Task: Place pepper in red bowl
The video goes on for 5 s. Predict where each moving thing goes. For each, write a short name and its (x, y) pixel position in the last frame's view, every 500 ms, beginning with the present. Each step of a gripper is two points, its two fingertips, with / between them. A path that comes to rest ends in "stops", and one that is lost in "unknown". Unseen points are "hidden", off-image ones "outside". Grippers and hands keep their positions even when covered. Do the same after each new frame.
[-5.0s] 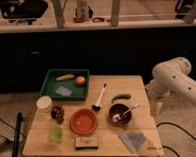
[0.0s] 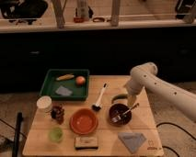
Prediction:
robot's right gripper: (129, 107)/(125, 89) (128, 107)/(125, 89) (128, 107)/(125, 90) (128, 106)/(125, 89) (128, 104)/(124, 88) (126, 103)/(121, 87) (126, 104)/(121, 88) (127, 105)/(122, 91) (125, 102)/(124, 96) (125, 100)/(125, 99) (124, 97)/(123, 96)

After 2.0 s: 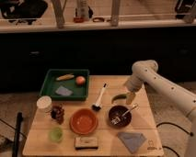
green pepper: (121, 97) (121, 97) (121, 97) (121, 97) (121, 97) (120, 98) (120, 98) (116, 100) (113, 103) (109, 105) (106, 108)
robot's right gripper: (128, 104)/(124, 88) (126, 103)/(121, 87) (126, 104)/(121, 88) (127, 105)/(122, 91) (125, 102)/(124, 96) (125, 100)/(125, 99) (124, 97)/(123, 96) (122, 91)/(122, 90) (121, 93)/(121, 92) (118, 95)/(117, 94) (114, 98)/(113, 97)

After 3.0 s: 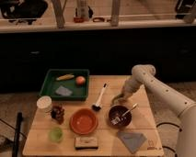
green pepper: (120, 98) (116, 100) (113, 103) (109, 105) (106, 108) (102, 110) (99, 112) (95, 115) (91, 117) (88, 120) (84, 122)
robot's right gripper: (124, 97)/(123, 96) (122, 91)/(122, 90) (121, 93)/(121, 92) (118, 95)/(117, 94) (114, 98)/(113, 97) (109, 102)/(109, 101) (105, 106)/(104, 105) (97, 110)/(96, 109) (91, 113)/(90, 112) (88, 115)/(87, 114) (88, 117)/(86, 116)

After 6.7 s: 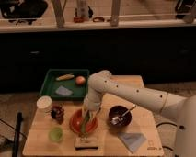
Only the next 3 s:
green pepper: (85, 124) (85, 124) (84, 124) (80, 126) (80, 126) (81, 126) (83, 124)
robot's right gripper: (87, 120)/(86, 119) (88, 120)/(86, 119) (93, 123)/(80, 116) (97, 123)/(78, 112) (96, 121)/(77, 110) stops

